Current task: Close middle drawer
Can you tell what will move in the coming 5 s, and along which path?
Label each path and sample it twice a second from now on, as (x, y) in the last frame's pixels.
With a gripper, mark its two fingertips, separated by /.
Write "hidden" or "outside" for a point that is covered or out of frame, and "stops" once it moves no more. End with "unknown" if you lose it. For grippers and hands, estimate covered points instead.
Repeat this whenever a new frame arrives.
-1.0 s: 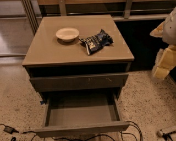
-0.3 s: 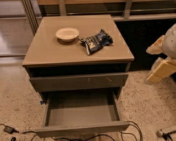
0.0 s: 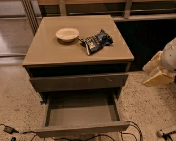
robot gripper with yellow fingers: (143, 69)/(142, 83) (134, 87)/(134, 93) (131, 94)/(131, 98) (128, 97)/(128, 101) (120, 106)/(120, 111) (118, 115)/(118, 119) (117, 123)/(117, 127) (114, 125)/(114, 128) (112, 126)/(112, 129) (107, 128)/(106, 131) (102, 129)/(101, 133)

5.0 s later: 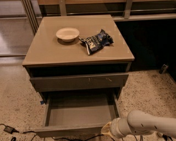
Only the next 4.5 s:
grey wooden drawer: (82, 112) (82, 112) (82, 112) (82, 111) (82, 110) (82, 105) (81, 101) (81, 98) (81, 95) (81, 95)
robot gripper with yellow fingers: (102, 129)/(101, 133) (101, 132)/(101, 135) (101, 133)/(100, 136) (100, 132)/(100, 137) (101, 128)/(101, 140) (98, 122)/(98, 133) (96, 116)/(95, 125) (97, 112)/(96, 118) (98, 109)/(98, 111) (98, 109)/(97, 111)

